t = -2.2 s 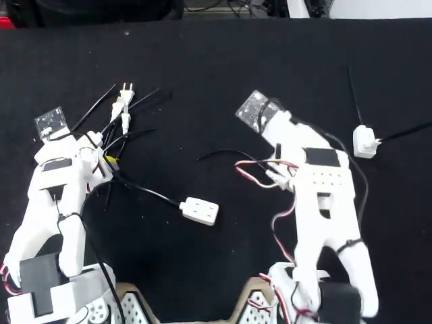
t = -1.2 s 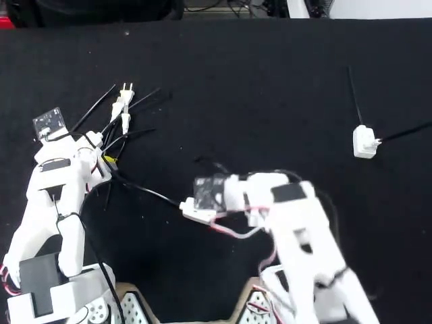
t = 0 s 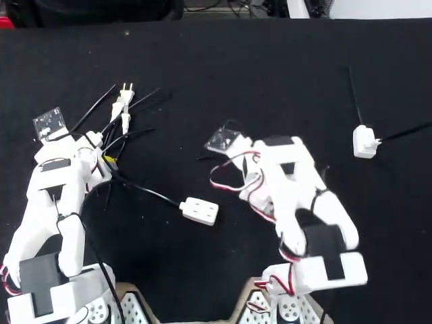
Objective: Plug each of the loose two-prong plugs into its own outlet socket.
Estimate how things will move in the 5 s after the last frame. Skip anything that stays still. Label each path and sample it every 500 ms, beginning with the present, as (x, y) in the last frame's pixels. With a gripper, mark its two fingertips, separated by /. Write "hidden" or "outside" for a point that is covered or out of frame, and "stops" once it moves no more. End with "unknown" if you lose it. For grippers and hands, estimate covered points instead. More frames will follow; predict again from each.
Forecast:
white two-prong plug with black cord: hidden hidden (279, 183) (282, 191) (224, 216) (224, 214) (225, 213) (225, 212) hidden hidden (231, 200)
left gripper: (107, 159)/(115, 161) (107, 159)/(115, 161) (107, 159)/(115, 161) (107, 159)/(115, 161) (107, 159)/(115, 161) (100, 159)/(108, 161) (93, 160)/(101, 162) (89, 160)/(97, 163) stops
right gripper: (255, 204)/(269, 190) (261, 201)/(272, 192) (276, 187)/(287, 184) (279, 193)/(290, 191) (223, 218)/(232, 211) (224, 218)/(230, 209) (224, 217)/(228, 208) (227, 219)/(228, 208) (232, 221)/(233, 211) (238, 218)/(242, 207) (233, 209)/(240, 200)

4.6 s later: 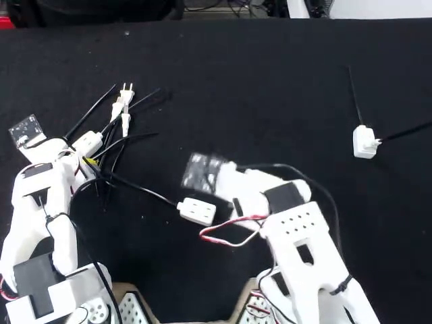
white two-prong plug with black cord: hidden (231, 200) (240, 198) (243, 194) (241, 194) (230, 197) (219, 200) hidden hidden hidden hidden
left gripper: (89, 160)/(97, 163) (90, 160)/(98, 162) (90, 160)/(98, 162) (90, 160)/(98, 162) (92, 160)/(101, 162) (99, 159)/(110, 162) (105, 158)/(118, 163) (120, 163)/(144, 167) (135, 168)/(169, 172) (141, 167)/(178, 176) (142, 167)/(177, 180)
right gripper: (239, 217)/(244, 207) (232, 207)/(239, 198) (238, 205)/(246, 195) (243, 201)/(250, 192) (241, 200)/(249, 191) (230, 203)/(237, 194) (218, 206)/(226, 197) (208, 211)/(216, 202) (198, 217)/(206, 208) (192, 217)/(200, 208) (191, 215)/(199, 206)

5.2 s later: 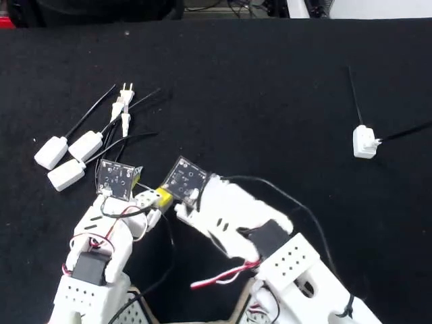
white two-prong plug with black cord: hidden hidden (243, 207) (244, 211) (246, 212) (237, 210) (220, 205) hidden hidden hidden hidden
left gripper: (142, 167)/(178, 181) (130, 165)/(169, 171) (130, 165)/(169, 171) (129, 165)/(168, 170) (129, 165)/(168, 170) (129, 165)/(168, 170) (133, 166)/(172, 173) (139, 167)/(177, 178) (138, 166)/(176, 176) (130, 165)/(169, 171) (90, 166)/(122, 157)
right gripper: (190, 215)/(198, 206) (233, 211)/(241, 202) (243, 213)/(252, 205) (244, 217)/(253, 209) (246, 219)/(255, 211) (236, 217)/(245, 208) (209, 214)/(217, 205) (192, 216)/(200, 207) (191, 213)/(199, 204) (191, 214)/(199, 205) (196, 213)/(204, 204)

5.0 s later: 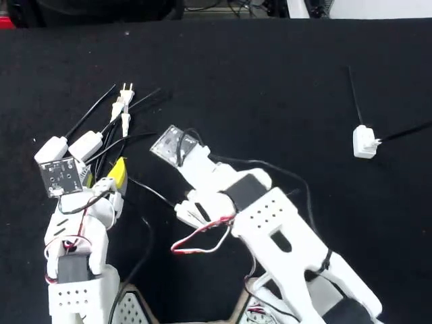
white outlet socket with black cord: (194, 215) (195, 216) (196, 217) (213, 196) (222, 198) (216, 211) stops
white two-prong plug with black cord: hidden hidden hidden hidden (241, 200) (243, 192) (242, 196) (236, 202) (232, 203) (232, 206) (233, 206)
left gripper: (90, 166)/(122, 157) (114, 169)/(135, 165) (138, 173)/(149, 173) (152, 191)/(160, 193) (169, 213)/(178, 215) (155, 211)/(163, 211) (140, 212)/(148, 210) (122, 217)/(129, 215) stops
right gripper: (196, 213)/(204, 204) (198, 219)/(206, 210) (201, 225)/(209, 215) (224, 206)/(232, 197) (241, 206)/(250, 198) (244, 198)/(253, 190) (240, 200)/(249, 193) (233, 204)/(242, 198) (227, 205)/(237, 199) stops

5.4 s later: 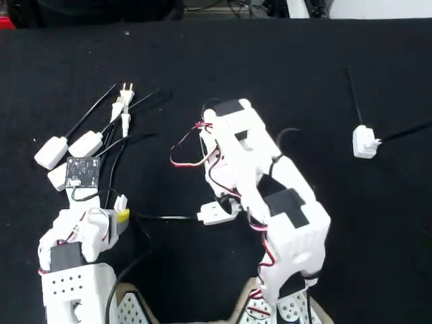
white outlet socket with black cord: (217, 212) (217, 211) (217, 209) (217, 213) (217, 213) (218, 215) (220, 221) stops
white two-prong plug with black cord: (234, 206) (233, 202) (232, 198) (233, 200) (224, 193) (221, 194) (224, 199) (234, 190) (246, 209) (242, 214) (241, 214)
right gripper: (229, 207)/(239, 202) (227, 204)/(238, 198) (227, 200)/(237, 194) (227, 202)/(238, 196) (219, 196)/(229, 190) (216, 197)/(226, 191) (220, 201)/(230, 195) (229, 192)/(239, 186) (241, 211)/(251, 205) (238, 216)/(248, 210) (236, 216)/(247, 210)

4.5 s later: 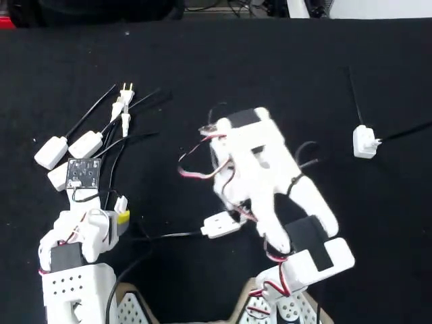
white two-prong plug with black cord: (242, 214) (241, 214) (240, 215) (239, 216) (236, 214) (236, 214) stops
right gripper: (238, 216)/(248, 210) (236, 216)/(247, 210) (235, 217)/(246, 211) (234, 217)/(244, 211) (231, 216)/(242, 210) (231, 215)/(241, 209) stops

